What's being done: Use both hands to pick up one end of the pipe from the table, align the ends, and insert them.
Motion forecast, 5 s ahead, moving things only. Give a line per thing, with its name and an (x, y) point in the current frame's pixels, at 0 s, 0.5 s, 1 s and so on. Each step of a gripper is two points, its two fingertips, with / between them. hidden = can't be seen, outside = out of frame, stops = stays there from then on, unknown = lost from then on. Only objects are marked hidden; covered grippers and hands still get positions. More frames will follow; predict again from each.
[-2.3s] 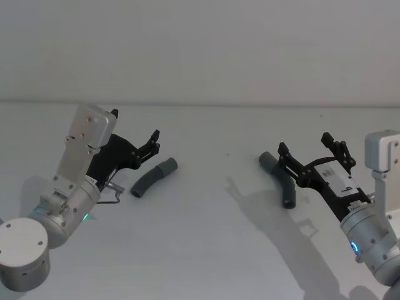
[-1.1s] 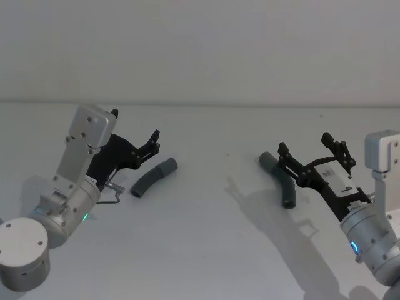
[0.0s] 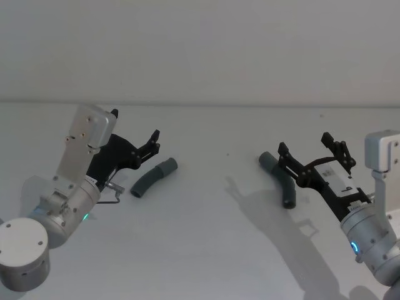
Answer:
robot's left gripper: (117, 110)/(157, 132) (117, 110)/(157, 132) (117, 110)/(157, 132) (124, 114)/(161, 138) (121, 120)/(155, 144) (119, 124)/(152, 148) (125, 129)/(156, 153) (129, 139)/(159, 163) (130, 143)/(160, 167) (131, 144)/(160, 169) (134, 146)/(163, 171)

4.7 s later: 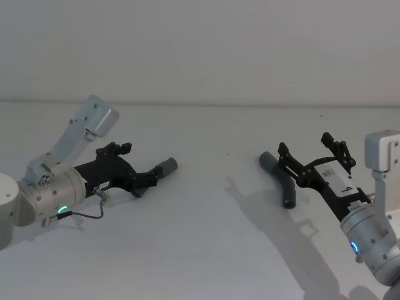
robot's left gripper: (131, 145)/(160, 169) (137, 149)/(165, 174) (143, 146)/(169, 172) (142, 145)/(167, 170) (140, 147)/(165, 171) (142, 150)/(166, 173) (147, 153)/(171, 175) (154, 157)/(169, 171) (157, 161)/(166, 169) stops
robot's right gripper: (282, 146)/(324, 135) (282, 146)/(324, 135) (282, 146)/(324, 135) (282, 146)/(324, 135) (282, 146)/(324, 135) (282, 146)/(324, 135) (282, 146)/(324, 135) (282, 146)/(324, 135) (282, 146)/(324, 135) (276, 146)/(318, 134) (257, 151)/(295, 134)

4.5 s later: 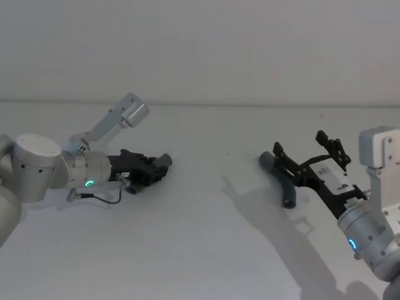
robot's right gripper: (276, 146)/(318, 134) (257, 151)/(295, 134) (259, 158)/(292, 141) (265, 164)/(298, 148) (267, 172)/(299, 157) (265, 177)/(296, 163) (262, 182)/(293, 168) (261, 185)/(292, 171) (266, 183)/(286, 174) (272, 181)/(281, 177) (272, 181)/(281, 177)

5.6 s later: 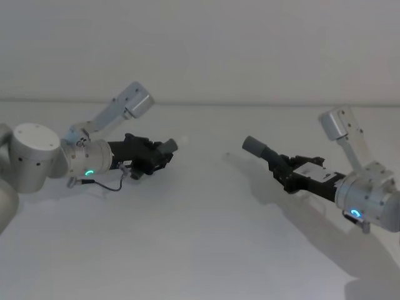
gray hose with white connector: (157, 154) (162, 147) (165, 147) (168, 152) (170, 152) (173, 153) (177, 155) (182, 157) (187, 157) (190, 158) (194, 159)
gray curved hose: (273, 159) (273, 158) (274, 170) (274, 179) (271, 183) (268, 182) (267, 177) (266, 173) (264, 169) stops
robot's left gripper: (162, 145)/(171, 155) (170, 137)/(176, 149) (175, 139)/(177, 153) (178, 146)/(178, 161) (181, 144)/(179, 160) (184, 147)/(182, 162) (188, 148)/(186, 164) (193, 151)/(191, 167) (198, 151)/(195, 166) (201, 151)/(199, 166) (206, 153)/(203, 168)
robot's right gripper: (271, 163)/(280, 158) (273, 161)/(281, 154) (277, 177)/(282, 167) (277, 186)/(282, 175) (273, 193)/(278, 181) (271, 188)/(276, 177) (270, 184)/(275, 173) (269, 182)/(274, 171) (267, 176)/(272, 166) (264, 177)/(269, 166) (262, 176)/(267, 165)

